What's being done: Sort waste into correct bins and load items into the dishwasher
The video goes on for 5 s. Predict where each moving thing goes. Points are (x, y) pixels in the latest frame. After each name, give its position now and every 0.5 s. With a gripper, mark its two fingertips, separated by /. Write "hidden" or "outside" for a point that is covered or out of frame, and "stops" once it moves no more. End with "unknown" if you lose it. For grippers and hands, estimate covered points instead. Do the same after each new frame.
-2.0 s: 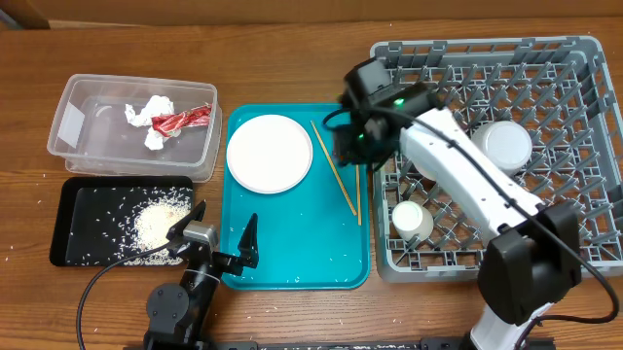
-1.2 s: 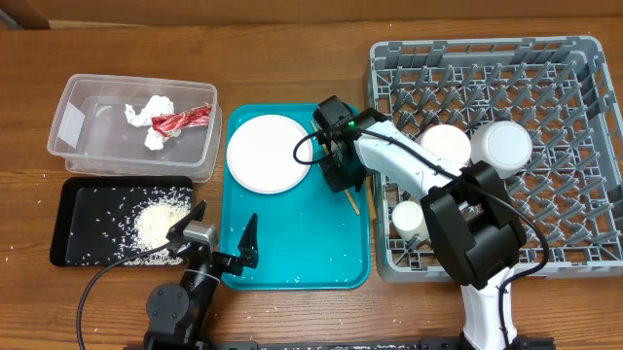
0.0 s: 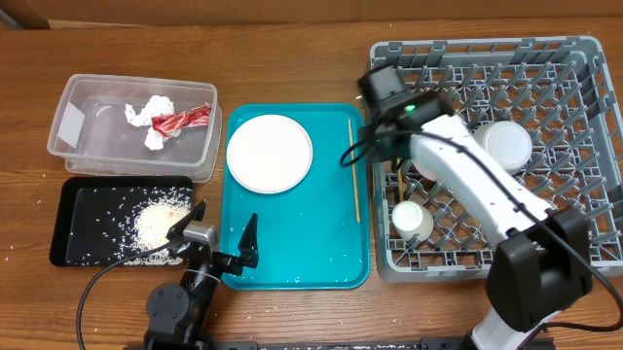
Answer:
wooden chopstick: (354, 171) (354, 171) (354, 171) (354, 171) (354, 171) (345, 171) (339, 180) (372, 165) (398, 153) stops
robot's right gripper: (367, 151)/(387, 145) (337, 164)/(354, 156) (346, 171)/(356, 167) (336, 176)/(349, 169) (340, 165)/(355, 159) (341, 173)/(357, 166) (344, 183)/(344, 183) (364, 120)/(364, 120) (379, 123)/(400, 119) (307, 130)/(328, 130) (316, 166)/(317, 166)

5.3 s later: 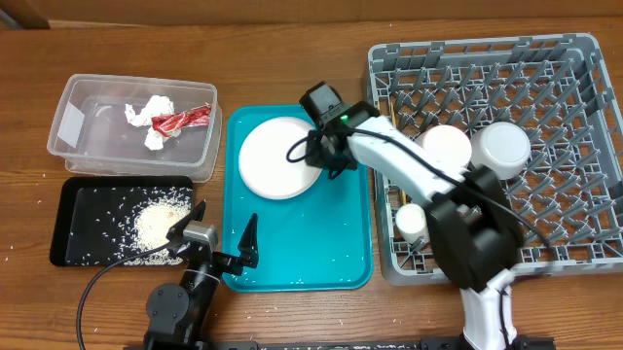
pale pink plate: (281, 157) (383, 68) (454, 70) (505, 55) (488, 53) (472, 51) hidden hidden (439, 80) stops
robot's right gripper: (324, 159)/(324, 159) (441, 84)/(442, 84) (503, 86)/(503, 86) (556, 75)/(557, 75) (579, 80)/(579, 81) (515, 57)/(515, 57) (493, 72)/(497, 72) (468, 73)/(469, 72) (448, 69)/(475, 67) (378, 110)/(404, 106) (346, 131)/(395, 117)

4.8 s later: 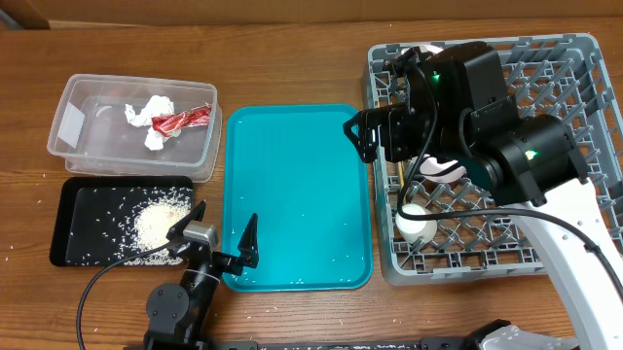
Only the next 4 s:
robot's right gripper: (346, 130)/(396, 116) (367, 133)/(419, 120) (447, 114)/(513, 95) (435, 197)/(487, 183) (429, 205)/(478, 188) (426, 208)/(474, 193) stops

